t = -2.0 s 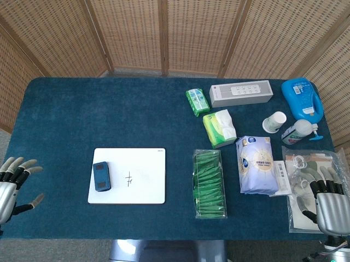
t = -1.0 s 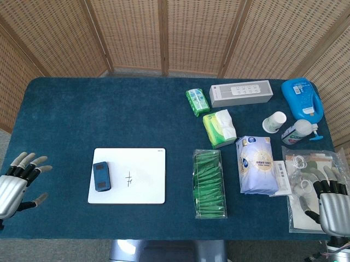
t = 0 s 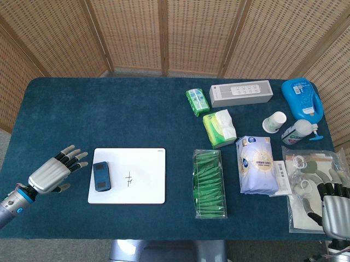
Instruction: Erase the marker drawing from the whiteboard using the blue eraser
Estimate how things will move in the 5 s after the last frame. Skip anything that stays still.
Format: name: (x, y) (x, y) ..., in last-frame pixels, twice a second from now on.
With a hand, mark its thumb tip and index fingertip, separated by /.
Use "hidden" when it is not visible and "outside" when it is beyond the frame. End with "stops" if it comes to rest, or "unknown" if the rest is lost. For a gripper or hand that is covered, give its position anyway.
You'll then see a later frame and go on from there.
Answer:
blue eraser: (102, 176) (102, 176) (102, 176) (103, 176) (104, 176) (106, 176) (106, 167) (112, 166) (120, 168) (127, 174) (128, 176)
left robot hand: (70, 185)/(87, 164) (80, 181)/(98, 162) (91, 180)/(109, 162) (97, 180)/(110, 164) (98, 180)/(111, 165) (100, 181)/(112, 165) (100, 172)/(111, 157) (106, 171)/(118, 156) (114, 173)/(128, 159) (121, 179)/(136, 166) (122, 180)/(137, 168)
right robot hand: (304, 199)/(305, 175) (308, 199)/(313, 176) (315, 201)/(321, 178) (318, 202)/(324, 179) (319, 202)/(326, 180) (320, 203)/(327, 180) (320, 203)/(327, 180) (322, 204)/(329, 181) (324, 205)/(331, 182) (326, 206)/(334, 183) (327, 207)/(336, 184)

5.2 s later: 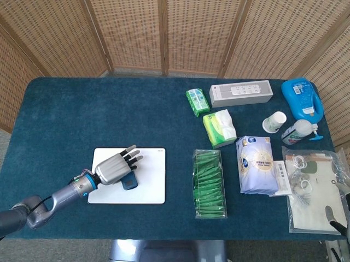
blue eraser: (127, 175) (126, 171) (130, 180) (129, 178) (132, 180) (135, 184) (130, 178) (128, 176) (135, 186) (125, 171) (132, 181)
left robot hand: (121, 180)/(137, 167) (120, 176)/(135, 163) (124, 184)/(139, 172) (123, 182)/(138, 170) (126, 184)/(141, 172) (128, 188)/(144, 176) (123, 182)/(138, 169) (122, 181)/(137, 168) (127, 190)/(143, 178) (119, 176)/(132, 160) (125, 185)/(141, 172)

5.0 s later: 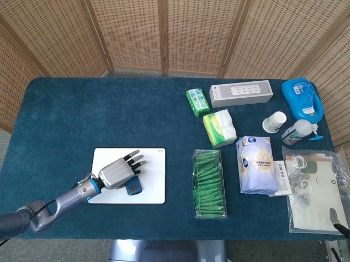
blue eraser: (132, 181) (140, 185) (131, 175) (123, 176) (121, 180) (136, 176) (148, 169) (140, 176) (130, 179) (122, 178) (118, 178)
left robot hand: (125, 185)/(141, 172) (133, 189)/(148, 176) (124, 179)/(138, 165) (116, 181)/(131, 166) (113, 185)/(128, 171) (128, 180)/(143, 166) (141, 173)/(154, 159) (133, 181)/(147, 167) (123, 184)/(137, 169) (115, 183)/(129, 168) (111, 183)/(124, 168)

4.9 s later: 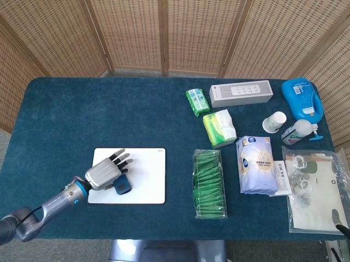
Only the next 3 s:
blue eraser: (120, 181) (105, 170) (80, 164) (69, 172) (63, 188) stops
left robot hand: (114, 185)/(127, 170) (98, 175)/(109, 158) (74, 171)/(83, 151) (65, 174)/(74, 150) (58, 172)/(66, 138) (42, 176)/(41, 139) (29, 187)/(21, 149)
right robot hand: (334, 210)/(343, 188) (328, 206)/(337, 184) (319, 203)/(326, 180) (318, 200)/(325, 178) (318, 195)/(324, 172) (311, 186)/(315, 162) (304, 181)/(307, 157)

